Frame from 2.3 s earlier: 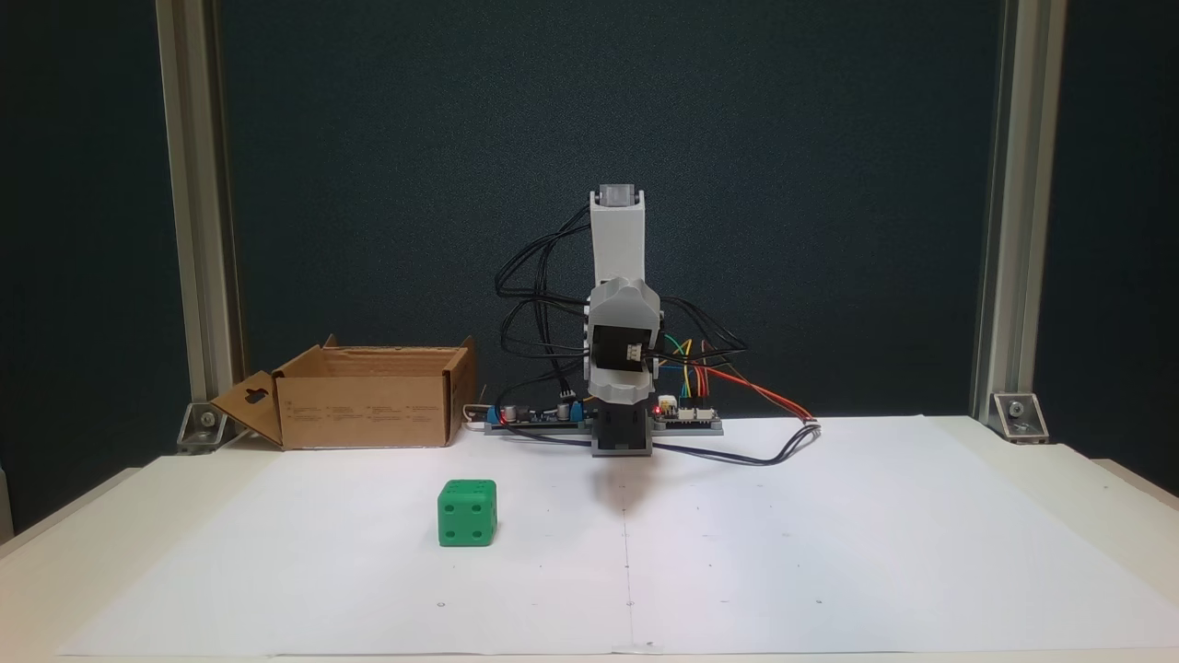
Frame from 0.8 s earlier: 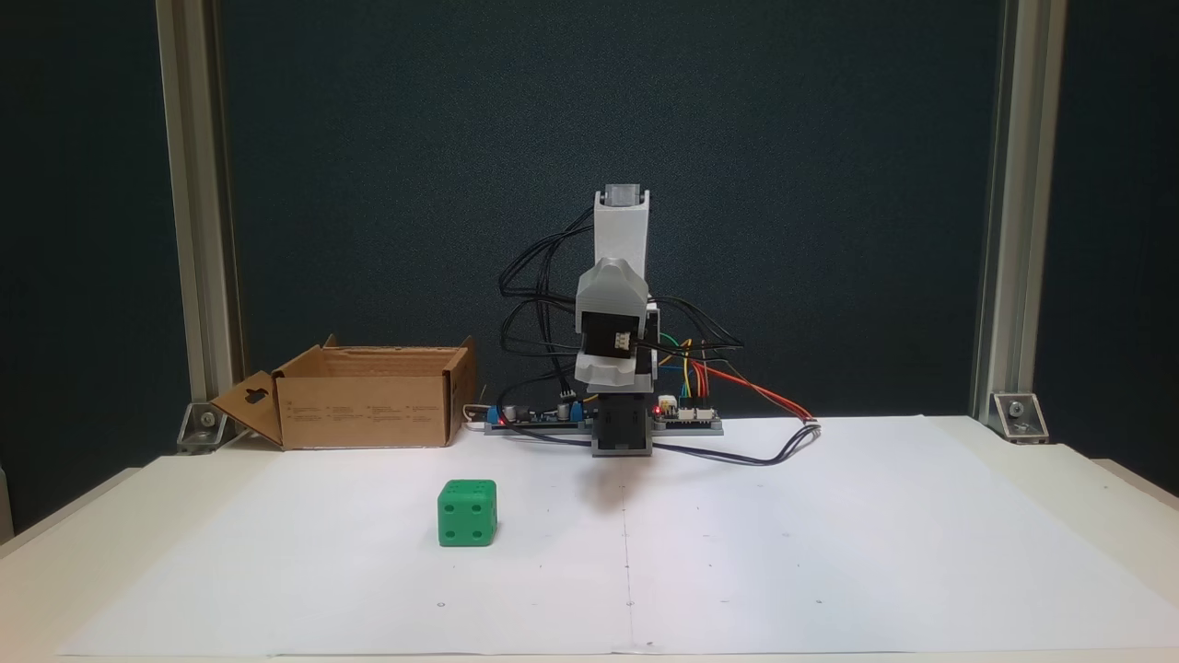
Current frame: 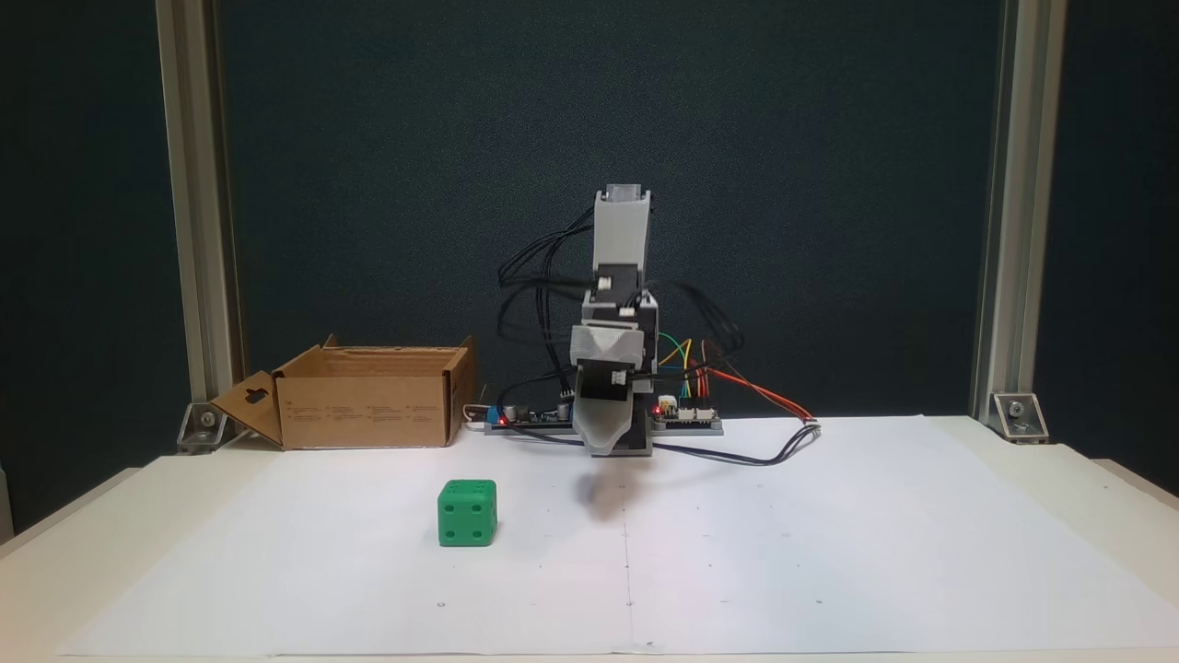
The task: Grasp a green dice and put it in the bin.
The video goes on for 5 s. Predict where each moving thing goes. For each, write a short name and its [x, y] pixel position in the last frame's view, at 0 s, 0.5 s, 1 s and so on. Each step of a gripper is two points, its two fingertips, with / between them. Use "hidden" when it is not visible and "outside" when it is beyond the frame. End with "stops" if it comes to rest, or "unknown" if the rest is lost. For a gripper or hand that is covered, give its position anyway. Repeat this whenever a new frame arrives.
gripper: [615, 329]/[611, 403] [582, 339]/[590, 390] [529, 355]/[561, 361] [511, 349]/[533, 351] [467, 378]/[487, 371] [452, 436]/[476, 414] [452, 453]/[475, 428] [439, 488]/[464, 461] [441, 539]/[465, 506] [436, 549]/[461, 516] [430, 560]/[454, 529]

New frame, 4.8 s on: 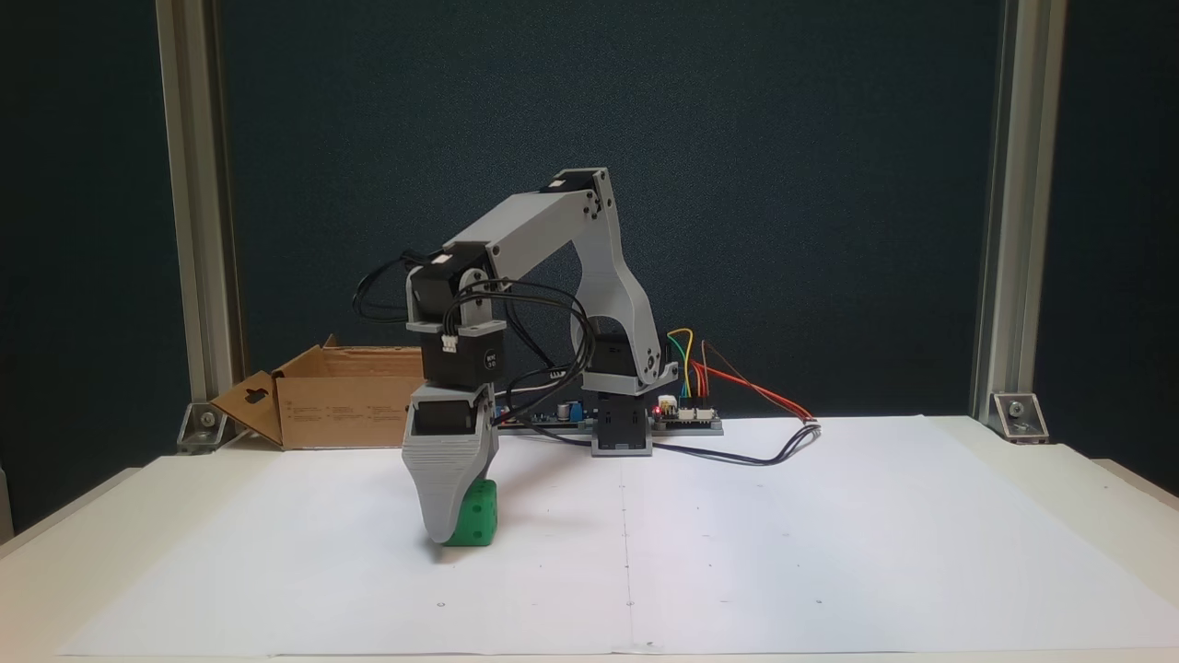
green dice: [468, 512] [468, 512] [468, 512] [468, 512] [468, 492] [464, 345] [391, 289] [367, 314] [367, 348] hidden hidden
gripper: [429, 560]/[454, 528] [441, 567]/[464, 533] [440, 569]/[462, 537] [449, 569]/[466, 543] [457, 563]/[467, 547] [430, 373]/[453, 373] [328, 267]/[360, 280] [329, 317]/[353, 326] [317, 344]/[361, 354] [259, 235]/[319, 271] [452, 200]/[496, 262]

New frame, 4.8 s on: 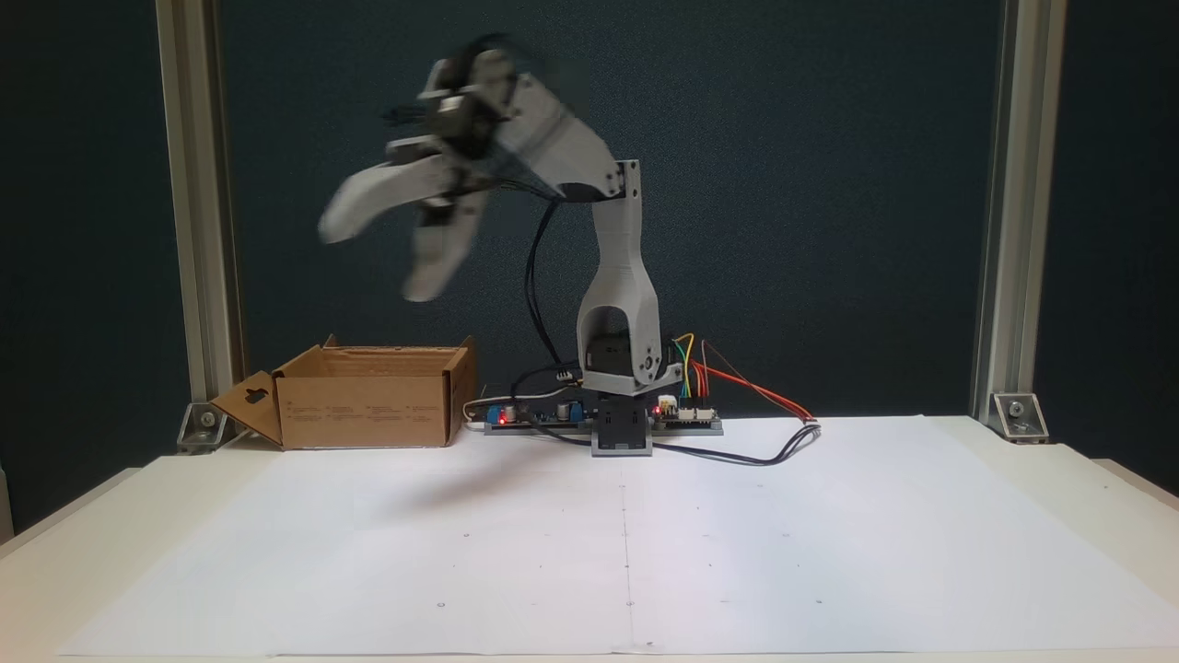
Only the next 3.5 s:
gripper: [307, 223]/[376, 273] [573, 273]/[591, 330] [637, 301]/[641, 371] [620, 267]/[628, 350] [625, 251]/[632, 336] [624, 253]/[631, 333] [625, 242]/[632, 321] [628, 242]/[636, 321]

